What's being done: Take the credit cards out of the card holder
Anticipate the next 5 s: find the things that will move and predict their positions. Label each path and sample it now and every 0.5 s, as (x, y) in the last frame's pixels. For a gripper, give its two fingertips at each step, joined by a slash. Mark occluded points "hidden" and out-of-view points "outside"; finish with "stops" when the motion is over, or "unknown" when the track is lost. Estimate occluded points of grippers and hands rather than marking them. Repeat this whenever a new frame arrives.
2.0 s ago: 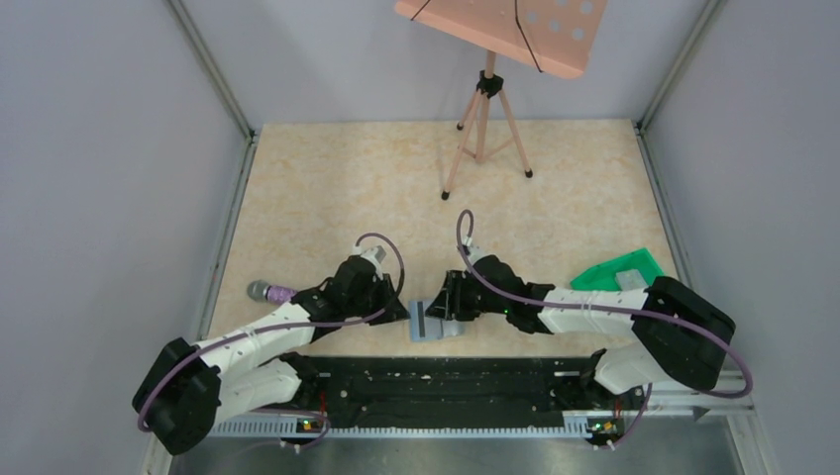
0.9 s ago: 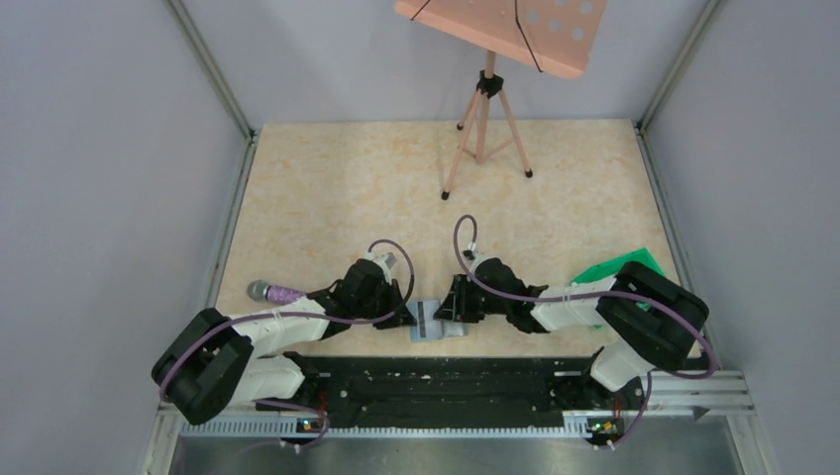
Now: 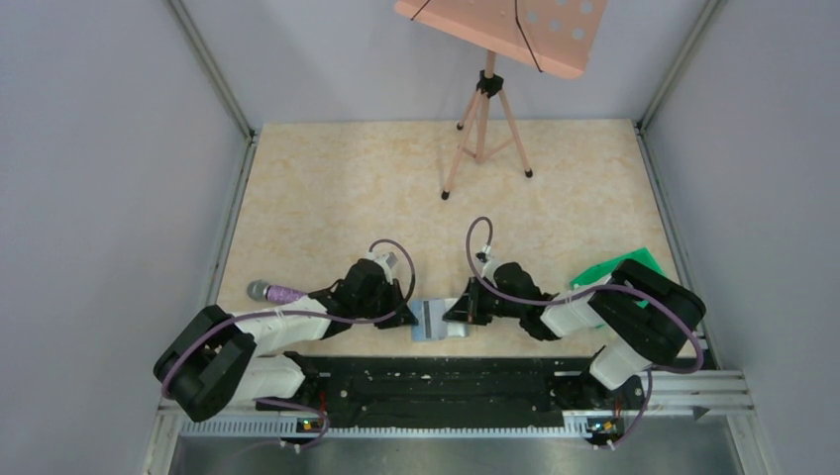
grey credit card with black stripe: (436, 319) (446, 315) (445, 314) (444, 313) (444, 313) (444, 307) (445, 300) (443, 282) (445, 276) stops
robot's left gripper: (416, 322)/(416, 322) (415, 320)/(417, 320) (414, 305)/(426, 303) (425, 279)/(438, 278) (436, 290)/(447, 295) (445, 299)/(445, 299) (437, 281)/(437, 281) (426, 272)/(426, 272) (428, 269)/(428, 269) (425, 274)/(425, 274) (423, 283)/(424, 268)
robot's right gripper: (444, 316)/(444, 316) (454, 309)/(454, 309) (462, 303)/(462, 303) (454, 300)/(454, 300) (451, 306)/(451, 306) (452, 308)/(453, 308) (463, 269)/(471, 256) (470, 287)/(477, 270) (464, 289)/(470, 273) (459, 281)/(460, 278) (457, 279)/(457, 278)

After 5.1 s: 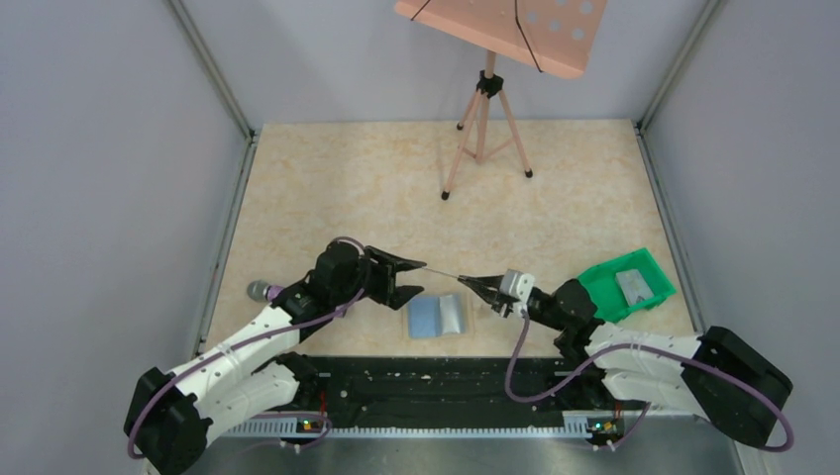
grey credit card with black stripe: (445, 274) (477, 230) (553, 232) (627, 259) (636, 277) stops
robot's left gripper: (422, 287)/(424, 264) (394, 280)/(413, 257) (368, 247)/(403, 248) (362, 258)/(397, 264) (361, 261)/(395, 268) stops
robot's right gripper: (458, 276)/(458, 276) (488, 238)/(488, 237) (559, 235)/(560, 235) (631, 261)/(631, 262) (649, 267)/(649, 267) (640, 276)/(640, 276) (639, 280)/(639, 280) (645, 282)/(645, 282) (643, 281)/(643, 282) (646, 272)/(646, 272) (645, 275)/(645, 275)

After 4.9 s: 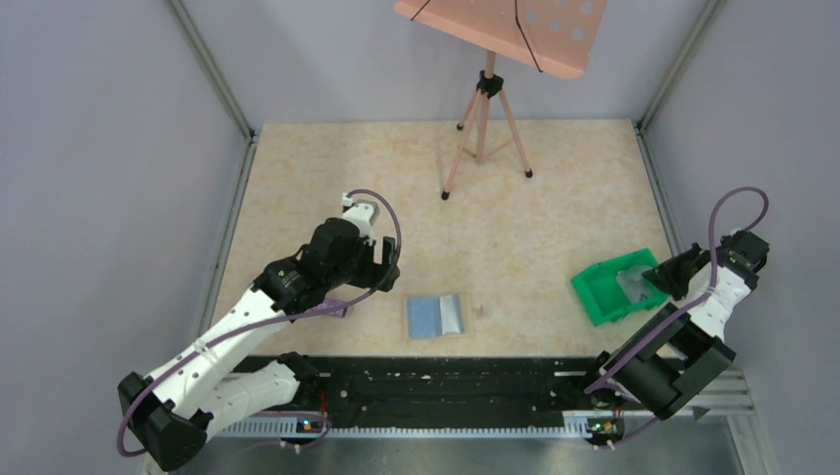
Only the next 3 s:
robot's left gripper: (364, 264)/(397, 272) (363, 263)/(397, 271) (362, 263)/(396, 271) (359, 261)/(394, 269) (360, 262)/(393, 268) (372, 290)/(402, 292) (374, 279)/(405, 282)
robot's right gripper: (645, 275)/(645, 275) (647, 276)/(648, 278) (654, 276)/(657, 283) (657, 253)/(661, 259) (535, 231)/(545, 235) (460, 295)/(477, 296) (475, 282)/(500, 281)

